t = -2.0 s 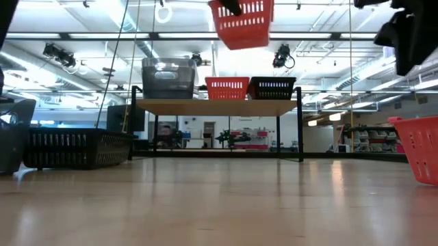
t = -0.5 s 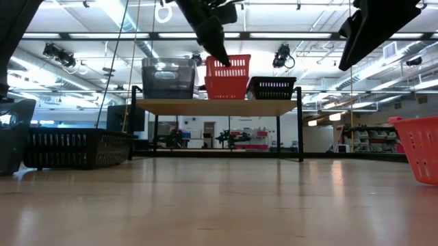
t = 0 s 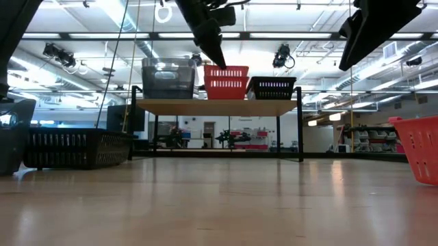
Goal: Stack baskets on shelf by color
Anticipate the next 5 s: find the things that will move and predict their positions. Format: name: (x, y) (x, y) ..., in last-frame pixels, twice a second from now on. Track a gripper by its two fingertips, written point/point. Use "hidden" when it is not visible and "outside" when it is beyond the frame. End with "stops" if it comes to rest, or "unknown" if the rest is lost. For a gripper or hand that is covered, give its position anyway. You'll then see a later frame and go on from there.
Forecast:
black plastic basket: (79, 148) (79, 148) (79, 148) (79, 148) (78, 148) (77, 148) (122, 112) (196, 51) (227, 42) (246, 47) (266, 52)
robot's left gripper: (224, 68)/(224, 67) (225, 45)/(226, 44) (177, 40)/(173, 35) (123, 42)/(112, 35) (89, 95)/(75, 92) (79, 142)/(64, 144) (107, 121)/(106, 121) (202, 18)/(202, 17) outside (265, 3)/(265, 3) (268, 28)/(268, 28)
robot's right gripper: (350, 65)/(343, 70) (351, 65)/(343, 70) (354, 61)/(346, 68) (376, 75)/(364, 85) (401, 79)/(385, 91) (406, 76)/(388, 89) (405, 75)/(388, 89) (405, 75)/(387, 88) (402, 75)/(385, 88) (389, 74)/(375, 86) (376, 57)/(365, 74)

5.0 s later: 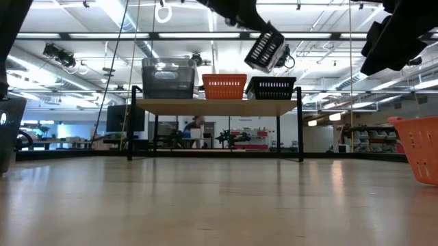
black plastic basket: (266, 52) (265, 55) (267, 65) (269, 76) (271, 86) stops
red plastic basket: (428, 150) (428, 150) (428, 150) (428, 150) (428, 150) (427, 150) (417, 150) (398, 150) stops
robot's left gripper: (268, 28)/(268, 28) (269, 36)/(269, 36) (267, 38)/(269, 37) (264, 39)/(268, 39) outside outside outside outside outside outside outside
robot's right gripper: (376, 57)/(365, 74) (371, 46)/(360, 66) (371, 45)/(360, 65) (370, 45)/(360, 65) outside outside (430, 148)/(413, 147) (380, 120)/(371, 120) outside outside outside

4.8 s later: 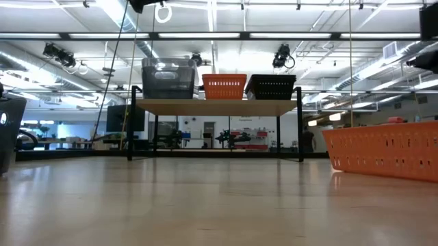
red plastic basket: (397, 150) (405, 148) (377, 124) (271, 42) (229, 32) (226, 49) (227, 61) (226, 69) (222, 83) stops
robot's right gripper: outside outside (418, 114)/(417, 114) outside (227, 29)/(227, 29) (230, 52)/(230, 52) (230, 56)/(231, 57) (231, 62)/(233, 62) (231, 64)/(232, 63) (249, 59)/(249, 62) (320, 103)/(313, 107)

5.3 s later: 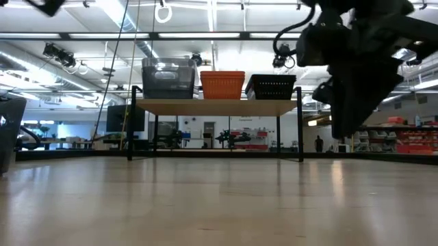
translucent gray bin: (3, 137) (3, 137) (3, 137) (5, 137) (12, 138) (34, 141) (83, 38) (183, 0) (179, 22) (175, 39) (171, 55)
robot's left gripper: outside outside outside outside outside outside (11, 7)/(10, 7) outside (164, 19)/(164, 19) (156, 41)/(156, 41) (155, 47)/(154, 46)
robot's right gripper: (346, 134)/(337, 138) (350, 136)/(342, 142) (363, 134)/(351, 138) (378, 132)/(363, 136) (378, 126)/(365, 132) (364, 117)/(353, 124) (350, 110)/(340, 117) (348, 106)/(337, 113) (349, 106)/(337, 113) (335, 115)/(325, 120) (337, 115)/(328, 120)

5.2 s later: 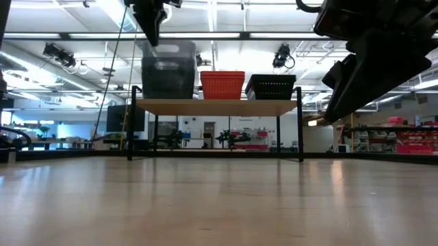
robot's left gripper: (155, 46)/(154, 46) (166, 26)/(164, 25) outside outside (114, 9)/(114, 8) (107, 39)/(107, 38) (97, 56)/(97, 55) (101, 49)/(101, 49) stops
robot's right gripper: (337, 115)/(328, 120) (332, 114)/(322, 118) (280, 94)/(278, 96) (278, 55)/(278, 55) (328, 76)/(328, 76) (347, 66)/(347, 66) (342, 71)/(342, 71) stops

